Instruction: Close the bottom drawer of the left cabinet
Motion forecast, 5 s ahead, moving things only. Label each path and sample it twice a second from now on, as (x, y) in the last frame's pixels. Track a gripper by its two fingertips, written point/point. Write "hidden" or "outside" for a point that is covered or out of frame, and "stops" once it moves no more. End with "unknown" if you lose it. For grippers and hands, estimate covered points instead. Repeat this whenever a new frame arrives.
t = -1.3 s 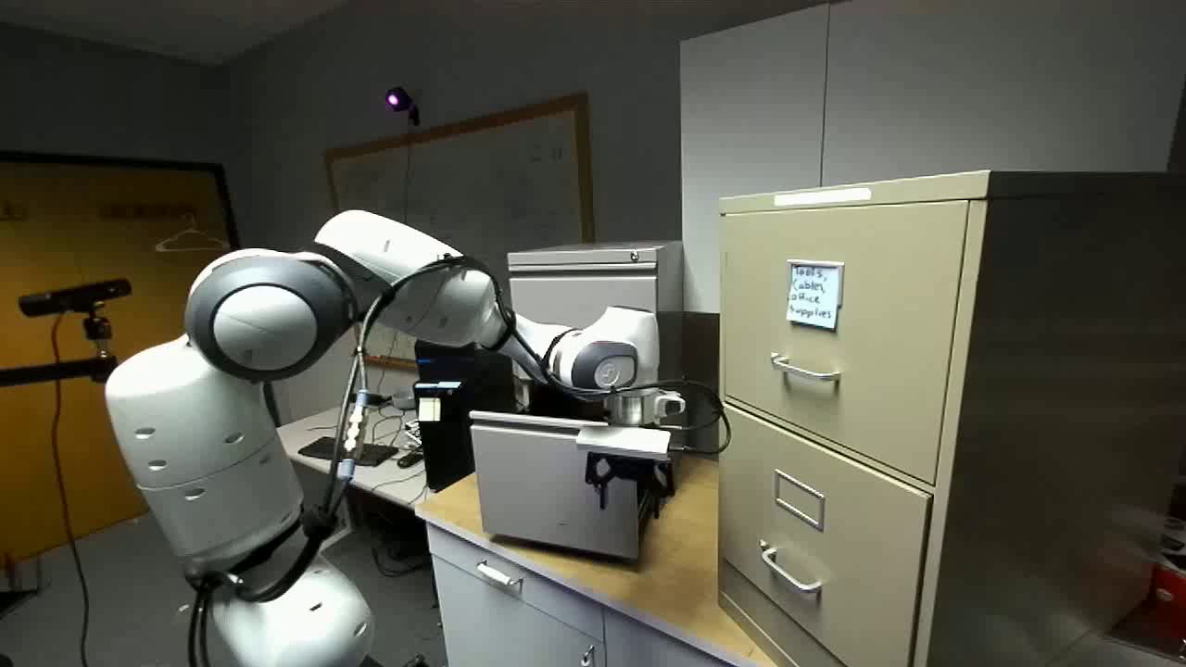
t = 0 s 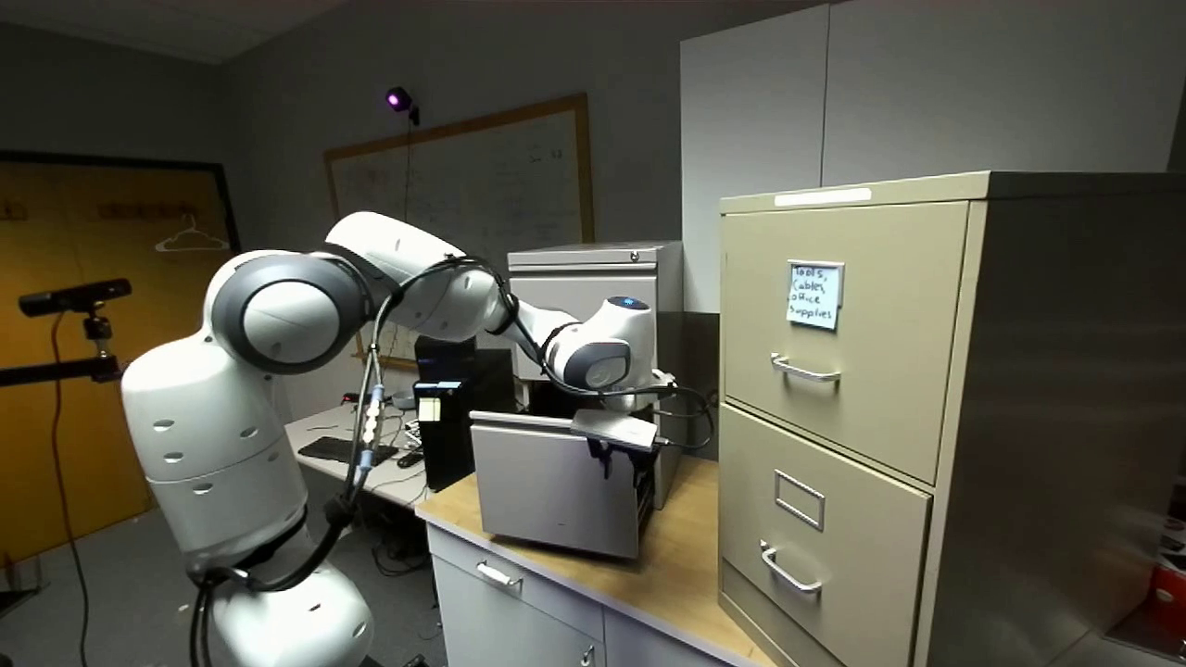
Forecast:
grey metal cabinet drawer: (563, 482) (564, 481) (567, 476) (571, 469) (577, 460) (585, 451) (591, 445) stops
gripper: (639, 486)/(611, 478) (627, 470)/(625, 469) (628, 459)/(628, 459) (617, 431)/(616, 431) (605, 419)/(605, 419) (603, 407)/(602, 407) (602, 391)/(601, 391) (594, 370)/(594, 370) (606, 387)/(605, 386) (629, 433)/(628, 433) (630, 432)/(629, 431)

